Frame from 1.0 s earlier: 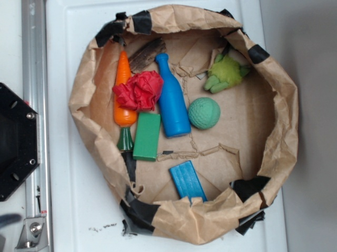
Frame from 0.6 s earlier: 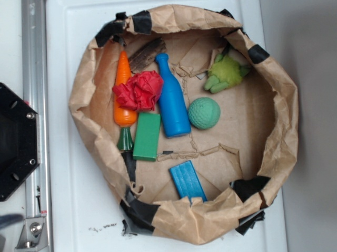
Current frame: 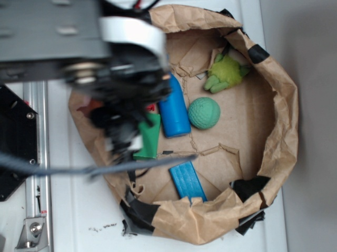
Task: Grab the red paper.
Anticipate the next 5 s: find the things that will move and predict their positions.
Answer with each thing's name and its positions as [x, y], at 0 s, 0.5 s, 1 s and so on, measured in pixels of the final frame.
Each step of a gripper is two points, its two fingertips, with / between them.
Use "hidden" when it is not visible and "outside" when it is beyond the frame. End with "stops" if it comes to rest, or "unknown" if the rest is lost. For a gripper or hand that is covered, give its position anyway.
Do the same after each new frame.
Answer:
crumpled red paper: [139, 91] [140, 90] [147, 87] [161, 103] [210, 143] [209, 129] [208, 129] [208, 130] [209, 131] [207, 135] [205, 139]
green dimpled ball: [204, 113] [205, 114] [209, 118] [207, 114] [234, 104] [239, 101] [240, 101] hidden hidden hidden [237, 111]
blue toy bottle: [172, 98] [174, 99] [184, 101] [179, 99] hidden [174, 99] stops
black robot gripper: [97, 108]/[145, 110] [129, 84]/[170, 90] [137, 86]/[172, 90] [152, 95]/[180, 96] [189, 122]/[207, 119] [178, 115]/[213, 110] [192, 113]/[231, 103] [197, 113]/[235, 109] [201, 113]/[239, 115] [197, 99]/[239, 100] [193, 85]/[240, 85]

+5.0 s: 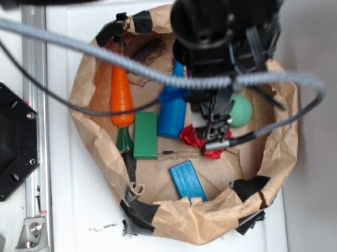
crumpled red paper: [205, 139] [205, 140] [202, 144] [204, 145] [204, 145] [196, 144] [207, 161] [211, 164] [211, 164] [213, 164] [215, 165]
orange toy carrot: [122, 102] [122, 102] [122, 102] [122, 102] [122, 102] [120, 100] [120, 100] [120, 100] [120, 100] hidden [116, 96]
green block: [145, 135] [145, 135] [145, 135] [146, 135] [146, 135] [142, 133] [141, 133] [141, 133] [141, 133] [132, 130] [132, 130]
black robot gripper: [193, 85]/[240, 85] [195, 101]/[240, 98] [197, 115]/[236, 121] [200, 118]/[236, 122] [201, 120]/[235, 123] [191, 117]/[226, 121] [190, 100]/[226, 102] [189, 116]/[222, 118] [185, 146]/[216, 140] [189, 147]/[219, 138] [195, 148]/[226, 140]

